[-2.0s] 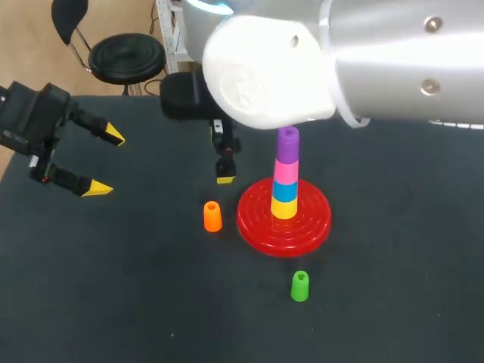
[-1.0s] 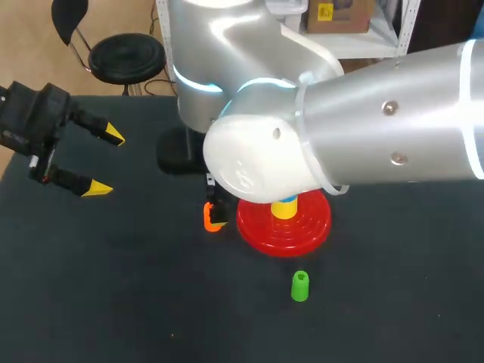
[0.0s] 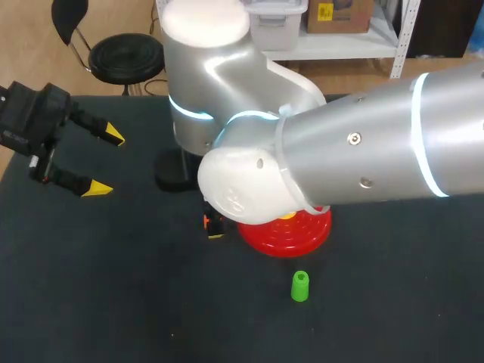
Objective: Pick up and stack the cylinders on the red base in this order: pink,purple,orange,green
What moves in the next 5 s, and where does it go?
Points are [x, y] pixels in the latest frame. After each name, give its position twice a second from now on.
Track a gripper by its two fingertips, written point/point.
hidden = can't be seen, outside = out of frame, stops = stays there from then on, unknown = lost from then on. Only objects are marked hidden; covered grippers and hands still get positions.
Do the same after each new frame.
orange cylinder: [213, 217] [213, 217] [213, 217] [214, 217] [224, 173] [234, 129] [263, 103] [291, 98] [297, 104] [298, 113] [293, 115]
robot's right gripper: [215, 233]/[207, 195] [215, 232]/[208, 195] [214, 217]/[212, 205] [215, 217]/[213, 205] [220, 174]/[218, 162] [232, 124]/[230, 111] [263, 94]/[264, 82] [294, 91]/[296, 79] [293, 116]/[294, 103] [298, 109]/[299, 96] [293, 112]/[294, 99]

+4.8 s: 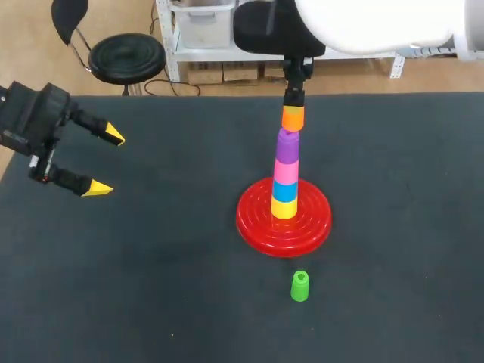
robot's right gripper: [294, 111]/[295, 98] [291, 111]/[292, 98] [288, 116]/[288, 103] [287, 114]/[288, 102] [291, 117]/[291, 106] [288, 120]/[288, 109] [288, 116]/[289, 105] [289, 119]/[290, 109] [287, 122]/[289, 91] [312, 113]/[322, 75] [317, 186]/[327, 141]

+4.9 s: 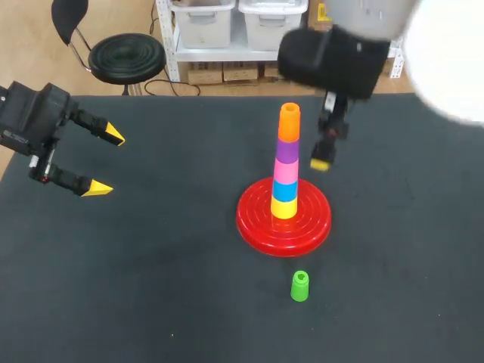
green cylinder: [300, 287] [300, 287] [300, 287] [300, 287] [300, 287] [300, 287] [300, 287] [300, 284] [301, 273] [301, 262] [311, 221]
robot's right gripper: [320, 169]/[330, 125] [307, 231]/[317, 183] [307, 263]/[318, 216] [298, 283]/[307, 238] [296, 294]/[307, 250] [293, 300]/[303, 256] [294, 300]/[305, 257] [298, 300]/[308, 257] [301, 285]/[304, 272] [299, 278]/[302, 265] [314, 229]/[317, 215]

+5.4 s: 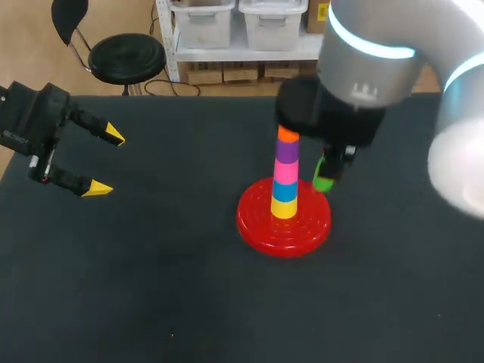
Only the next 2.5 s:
green cylinder: [325, 174] [318, 110] [307, 91] [297, 93] [293, 96] [292, 98]
robot's right gripper: [327, 176]/[329, 161] [321, 104]/[323, 89] [306, 88]/[308, 74] [299, 93]/[300, 80] [294, 95]/[295, 82] [294, 98]/[295, 86]

